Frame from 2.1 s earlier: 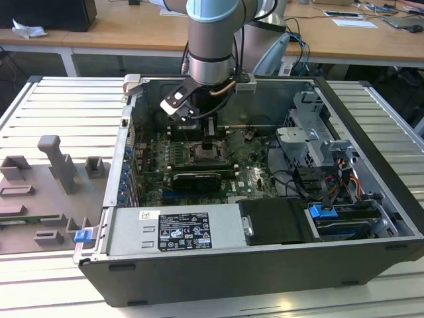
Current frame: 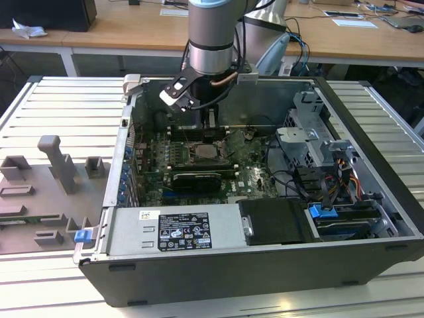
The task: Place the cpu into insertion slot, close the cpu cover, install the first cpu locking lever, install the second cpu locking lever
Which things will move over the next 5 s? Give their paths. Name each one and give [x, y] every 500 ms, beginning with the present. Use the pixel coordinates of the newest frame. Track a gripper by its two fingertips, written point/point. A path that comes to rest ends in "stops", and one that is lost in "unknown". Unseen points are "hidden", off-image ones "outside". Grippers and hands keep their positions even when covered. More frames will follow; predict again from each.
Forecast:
gripper: [208, 144]/[208, 144] [208, 144]/[208, 144] [208, 143]/[208, 143] [208, 142]/[208, 141] [209, 137]/[209, 137] [211, 135]/[211, 135] [218, 135]/[218, 135] [225, 135]/[225, 135] [229, 135]/[229, 135] [234, 135]/[234, 134] [239, 135]/[239, 135]

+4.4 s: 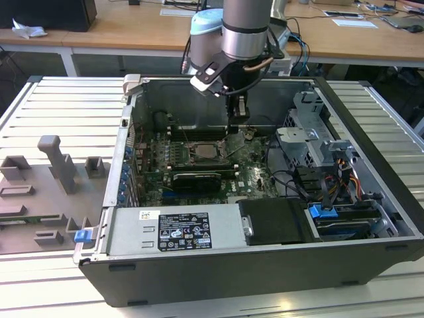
metal CPU socket cover: [233, 143] [233, 143] [233, 143] [233, 143] [233, 143] [233, 143] [232, 143] [229, 142] [226, 142] [222, 143] [215, 147]
gripper: [232, 135]/[232, 134] [238, 135]/[238, 135] [242, 135]/[242, 135] [247, 135]/[247, 135] [250, 135]/[250, 135] [252, 135]/[252, 135] [252, 136]/[252, 136] [248, 139]/[248, 139] [243, 139]/[243, 139] [235, 139]/[235, 139] [226, 140]/[226, 140]

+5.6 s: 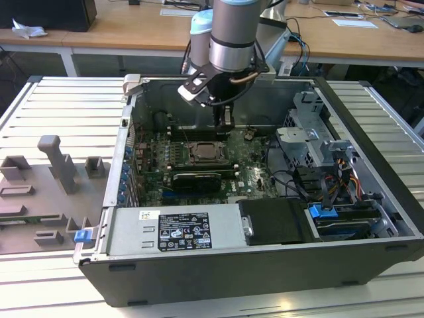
gripper: [219, 142]/[219, 142] [215, 142]/[215, 142] [210, 143]/[210, 143] [210, 143]/[210, 143] [210, 144]/[210, 144] [209, 144]/[209, 144] [207, 144]/[207, 144] stops

